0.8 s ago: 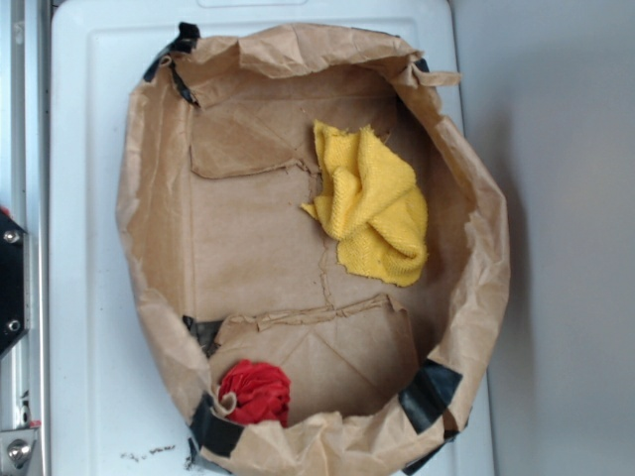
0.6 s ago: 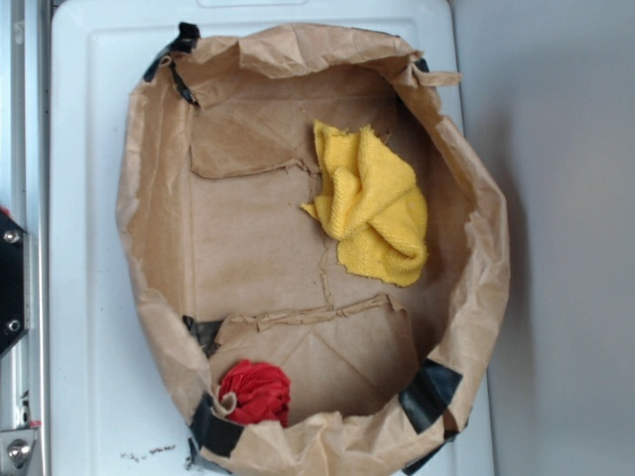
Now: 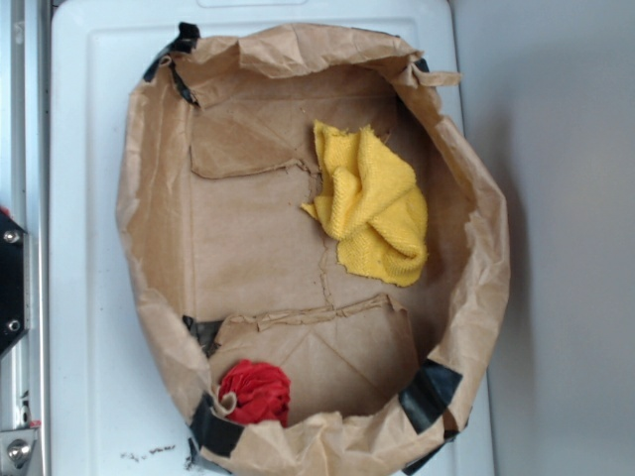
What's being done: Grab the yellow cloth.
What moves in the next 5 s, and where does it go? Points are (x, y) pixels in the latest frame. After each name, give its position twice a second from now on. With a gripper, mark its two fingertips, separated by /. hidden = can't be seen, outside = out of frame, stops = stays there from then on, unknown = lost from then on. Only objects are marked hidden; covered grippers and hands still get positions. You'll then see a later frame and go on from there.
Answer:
black robot gripper: outside outside outside outside (224, 237)/(278, 232) (299, 260)/(351, 256) (302, 257)/(353, 254) (321, 255)/(369, 253) (354, 243)/(399, 240) (379, 231)/(422, 228) (392, 231)/(431, 228)

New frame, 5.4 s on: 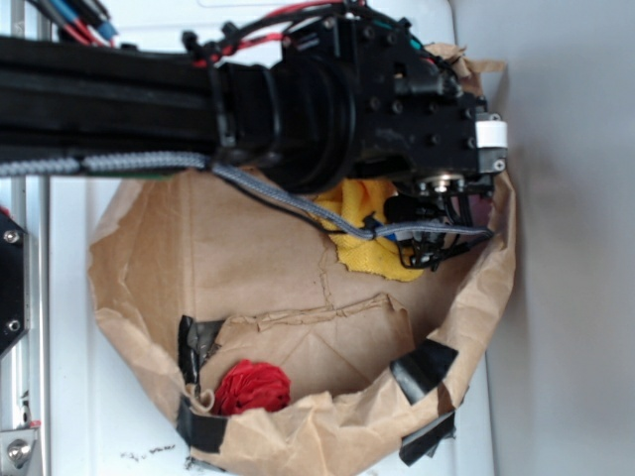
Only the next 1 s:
yellow cloth: (372, 204) (335, 208) (314, 210)
black robot gripper: (402, 231)/(439, 229) (355, 216)/(394, 212) (327, 206)/(367, 201)

